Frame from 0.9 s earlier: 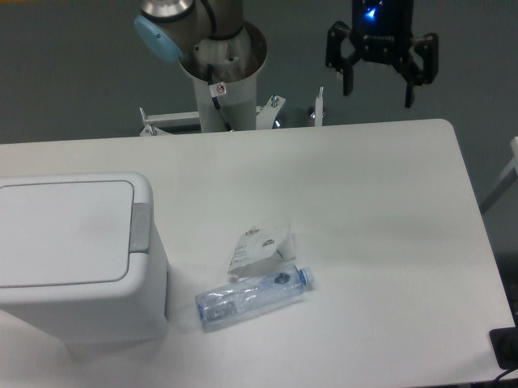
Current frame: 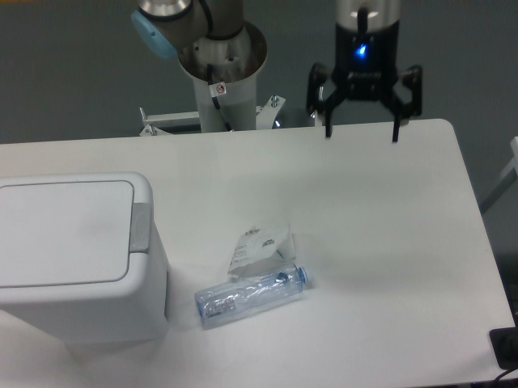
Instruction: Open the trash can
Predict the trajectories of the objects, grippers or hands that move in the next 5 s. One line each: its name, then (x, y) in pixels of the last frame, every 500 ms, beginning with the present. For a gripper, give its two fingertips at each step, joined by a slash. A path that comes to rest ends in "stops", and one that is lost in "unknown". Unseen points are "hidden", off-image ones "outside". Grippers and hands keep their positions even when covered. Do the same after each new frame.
white trash can lid: (63, 234) (63, 234) (63, 234) (63, 234) (63, 234) (63, 234) (63, 234) (63, 234) (51, 229) (4, 212) (4, 212)
gripper: (400, 128)/(339, 123) (324, 190)/(258, 193) (226, 231)/(162, 226) (210, 240)/(147, 233) (204, 245)/(142, 238) (204, 247)/(142, 239) (204, 246)/(143, 238) (205, 246)/(143, 237) (207, 247)/(146, 239) (207, 247)/(144, 239) (319, 211)/(249, 215)

